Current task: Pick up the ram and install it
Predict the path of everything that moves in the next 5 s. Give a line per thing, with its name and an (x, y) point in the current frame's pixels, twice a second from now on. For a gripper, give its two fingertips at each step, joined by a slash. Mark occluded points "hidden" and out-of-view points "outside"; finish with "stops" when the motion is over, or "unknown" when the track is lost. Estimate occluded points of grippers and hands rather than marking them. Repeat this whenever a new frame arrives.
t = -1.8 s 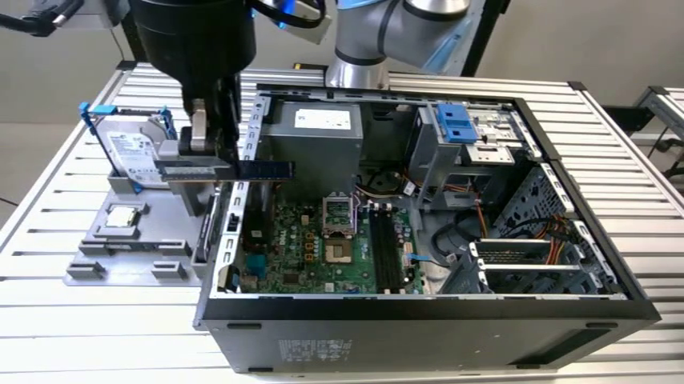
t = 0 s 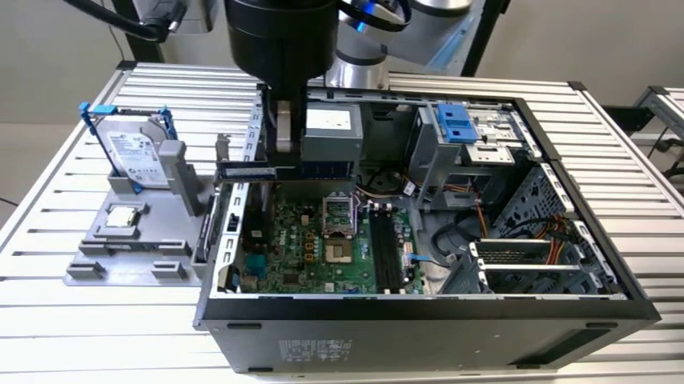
RAM stick: (285, 171) (302, 171) (317, 171) (329, 171) (335, 171) (342, 171) (351, 171) (362, 172) (375, 172) (388, 172) (401, 172)
gripper: (291, 178)/(291, 178) (308, 178)/(308, 178) (325, 178)/(325, 178) (333, 178)/(333, 178) (336, 178)/(336, 178) (340, 177)/(340, 177) (352, 178)/(352, 178) (365, 178)/(365, 178) (378, 178)/(378, 178) (391, 178)/(391, 178) (403, 178)/(403, 178)

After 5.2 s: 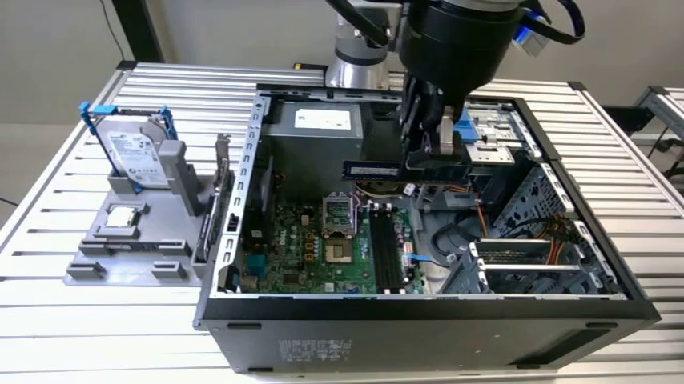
RAM stick: (406, 172) (414, 172) (419, 172) (422, 172) (422, 171) (422, 166) (422, 161) (422, 155) stops
gripper: (407, 178)/(407, 178) (415, 178)/(415, 178) (422, 178)/(422, 178) (423, 178)/(423, 178) (422, 176)/(422, 176) (421, 171)/(421, 171) (420, 165)/(420, 165) (420, 159)/(420, 159) stops

